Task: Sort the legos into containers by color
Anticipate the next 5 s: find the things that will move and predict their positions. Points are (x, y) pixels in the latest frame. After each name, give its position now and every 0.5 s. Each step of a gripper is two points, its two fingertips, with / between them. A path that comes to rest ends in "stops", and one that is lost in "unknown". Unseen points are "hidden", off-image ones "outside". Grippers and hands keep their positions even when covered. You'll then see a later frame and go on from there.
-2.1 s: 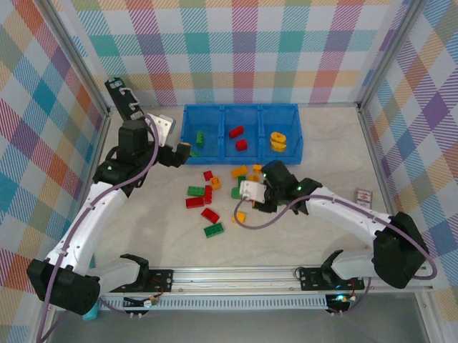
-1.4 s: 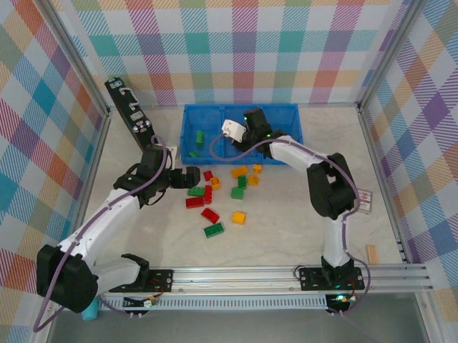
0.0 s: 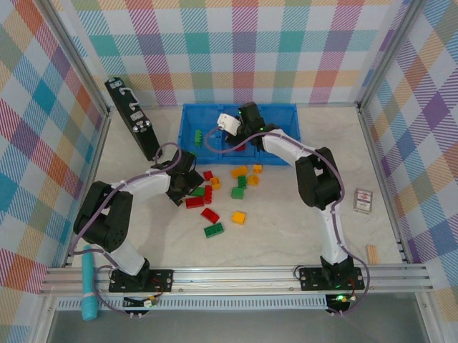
long green brick: (196, 191) (196, 192) (196, 193) (196, 194) (200, 194) (207, 195) (208, 196) (208, 196) (208, 196) hidden hidden
narrow red brick: (208, 194) (208, 194) (208, 194) (208, 194) (213, 194) (219, 197) stops
robot's left gripper: (184, 197)/(198, 183) (184, 198)/(196, 187) (185, 199)/(193, 191) (184, 197)/(192, 190) (191, 192)/(204, 180) (200, 193)/(213, 181) (199, 192)/(215, 183) (202, 196)/(218, 188) (199, 194)/(217, 191) (198, 182)/(213, 194) (205, 179)/(211, 198)
robot's right gripper: (228, 137)/(233, 125) (229, 138)/(234, 126) (231, 137)/(237, 125) (235, 140)/(241, 128) (235, 140)/(241, 127) (237, 140)/(243, 127) (238, 140)/(244, 127) (239, 141)/(245, 128) (240, 144)/(246, 131) (244, 150)/(250, 136) (254, 151)/(264, 137)

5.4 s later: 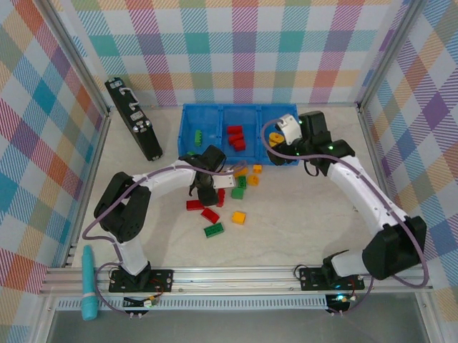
robot's left gripper: (209, 181)/(213, 200) (212, 183)/(214, 201) (211, 191)/(213, 200) (200, 150)/(205, 156) (197, 126)/(202, 130) (196, 127)/(206, 130) (206, 141)/(219, 145) (229, 192)/(243, 194) (236, 190)/(250, 192) (237, 189)/(247, 191) (199, 127)/(210, 127)
robot's right gripper: (272, 151)/(288, 141) (283, 154)/(302, 146) (283, 155)/(302, 147) (282, 161)/(300, 153) (283, 162)/(301, 155) (283, 162)/(302, 154) (281, 159)/(300, 151) (276, 155)/(294, 146) stops

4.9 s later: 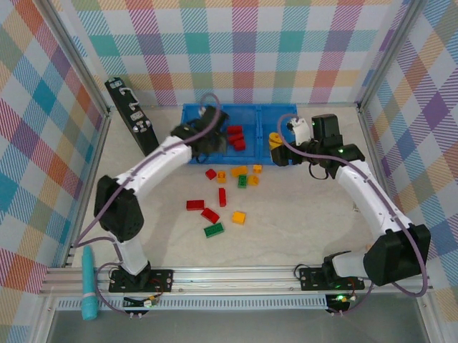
robot's left gripper: (210, 143)/(221, 143) (192, 121)/(203, 121) (197, 119)/(207, 119) (185, 116)/(200, 116) (210, 157)/(226, 159) (226, 178)/(241, 181) (233, 179)/(248, 182) (237, 181)/(250, 184) (234, 185)/(241, 187) (211, 148)/(218, 148) (205, 125)/(211, 124)
robot's right gripper: (274, 153)/(291, 146) (276, 148)/(294, 141) (275, 151)/(294, 144) (274, 152)/(293, 145) (273, 151)/(291, 144) (273, 151)/(291, 145) (272, 151)/(291, 145) (273, 152)/(292, 146) (273, 152)/(292, 146) (259, 166)/(276, 156) (243, 217)/(249, 198)

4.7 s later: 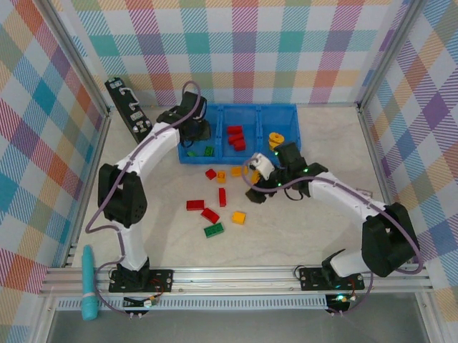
square yellow brick: (238, 217) (238, 217) (238, 217) (238, 217) (255, 186) (273, 134) (277, 137) stops
robot's left gripper: (199, 133)/(206, 133) (205, 126)/(212, 125) (200, 122)/(213, 121) (179, 119)/(195, 120) (160, 116)/(189, 122) (170, 167)/(194, 181) (188, 200)/(204, 222) (201, 208)/(214, 231) (204, 216)/(214, 238) (212, 214)/(220, 231) (214, 222)/(221, 236)
robot's right gripper: (248, 192)/(259, 176) (240, 229)/(245, 208) (237, 230)/(242, 209) (239, 224)/(240, 216) (255, 192)/(258, 184) (271, 141)/(276, 136) (273, 127)/(279, 123) (268, 135)/(280, 128) (268, 124)/(282, 115) stops

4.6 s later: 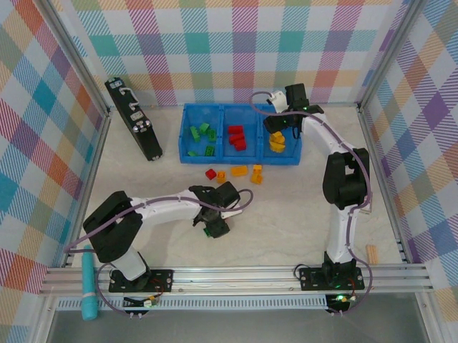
long green brick: (214, 230) (213, 230) (214, 231) hidden hidden hidden (203, 140) stops
long red brick: hidden hidden hidden (233, 204) (233, 204) (233, 204) (233, 204) (233, 204) (233, 205) (242, 202) hidden
robot's left gripper: (214, 214)/(221, 230) (213, 223)/(221, 237) (214, 229)/(219, 235) (208, 158)/(215, 162) (206, 131)/(212, 134) (199, 126)/(208, 128) (194, 119)/(211, 122) (183, 92)/(202, 96) (168, 84)/(191, 90) (155, 127)/(180, 134) (156, 164)/(179, 165)
robot's right gripper: (269, 124)/(283, 115) (270, 124)/(285, 114) (271, 125)/(286, 115) (272, 146)/(292, 133) (261, 161)/(284, 158) (243, 186)/(265, 194) (231, 204)/(253, 211) (225, 203)/(245, 210) (228, 205)/(236, 207) (239, 201)/(245, 201) (251, 149)/(257, 148)

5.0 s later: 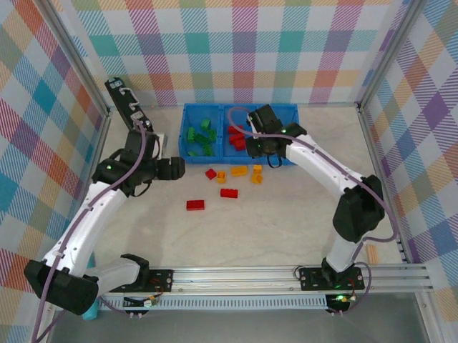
long red brick: (195, 205) (195, 205) (195, 205) (195, 205) (197, 205) (206, 177) (218, 136) hidden (228, 136) stops
robot's left gripper: (156, 166)/(179, 166) (168, 207)/(184, 191) (185, 215)/(195, 196) (191, 213)/(200, 195) (194, 212)/(198, 204) (203, 173)/(208, 167) (225, 135)/(229, 129) (230, 128)/(236, 120) (228, 118)/(239, 106) (152, 83)/(167, 69) (115, 107)/(143, 101)
robot's right gripper: (251, 149)/(256, 147) (236, 134)/(241, 131) (235, 136)/(240, 132) (235, 137)/(244, 129) (242, 124)/(253, 115) (266, 153)/(279, 145) (260, 181)/(271, 170) (249, 190)/(258, 175) (238, 201)/(244, 184) (225, 203)/(227, 184) (228, 201)/(228, 194)

